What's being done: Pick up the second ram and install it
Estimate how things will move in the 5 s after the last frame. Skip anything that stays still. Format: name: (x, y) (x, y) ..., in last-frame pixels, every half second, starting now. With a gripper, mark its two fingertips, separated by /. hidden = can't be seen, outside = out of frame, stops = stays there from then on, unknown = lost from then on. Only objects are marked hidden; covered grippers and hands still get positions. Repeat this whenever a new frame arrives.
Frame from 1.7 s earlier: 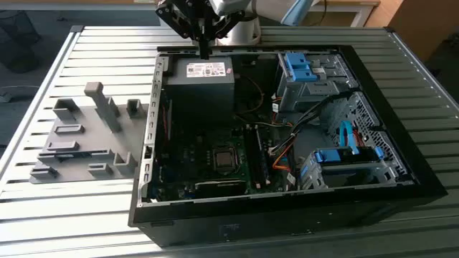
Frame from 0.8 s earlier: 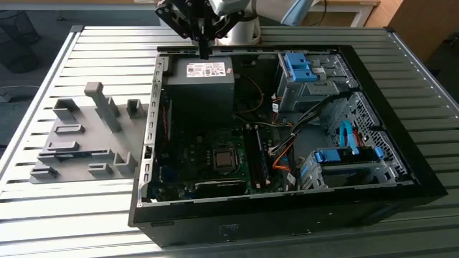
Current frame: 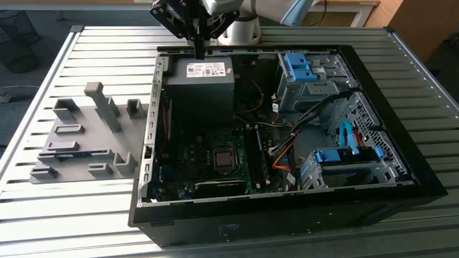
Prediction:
gripper: (200, 61)/(200, 61) (196, 62)/(196, 62) (193, 62)/(193, 62) (189, 62)/(189, 62) (184, 62)/(184, 62) (180, 63)/(179, 63) (177, 63)/(176, 63) (175, 63)/(174, 63) (173, 63)/(172, 63) stops

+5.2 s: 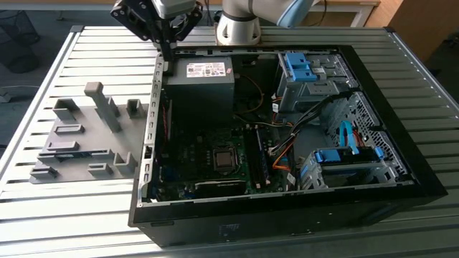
gripper: (169, 64)/(169, 64) (167, 64)/(167, 64) (166, 65)/(165, 65) (164, 65)/(164, 65) (162, 65)/(162, 65) (160, 66)/(160, 66) (158, 66)/(158, 66) (157, 66)/(156, 66) (155, 66)/(155, 66) stops

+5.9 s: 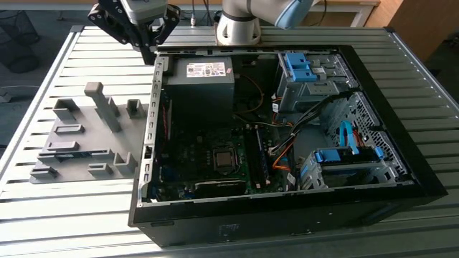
gripper: (150, 68)/(150, 68) (149, 68)/(148, 68) (147, 68)/(146, 68) (145, 68)/(144, 68) (143, 69)/(142, 69) (140, 69)/(140, 69) (137, 69)/(137, 69) (134, 70)/(134, 70) (132, 70)/(131, 70) (129, 70)/(129, 70) (126, 71)/(126, 71)

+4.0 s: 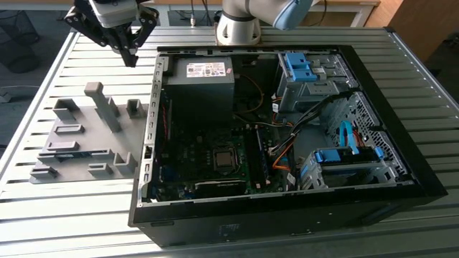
gripper: (132, 70)/(131, 70) (129, 70)/(129, 70) (126, 71)/(126, 71) (122, 73)/(122, 73) (118, 75)/(118, 75) (113, 76)/(112, 76) (107, 77)/(106, 77) (101, 79)/(101, 79) (97, 82)/(97, 82) (92, 83)/(91, 83) (86, 85)/(85, 85)

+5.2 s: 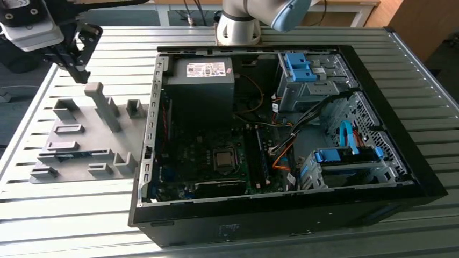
gripper: (84, 87)/(83, 87) (79, 90)/(79, 90) (72, 92)/(72, 92) (65, 93)/(65, 93) (59, 94)/(58, 94) (56, 95)/(55, 95) (52, 98)/(51, 98) (47, 101)/(47, 101) (41, 104)/(40, 104) (35, 108)/(35, 108) (34, 109)/(33, 109)

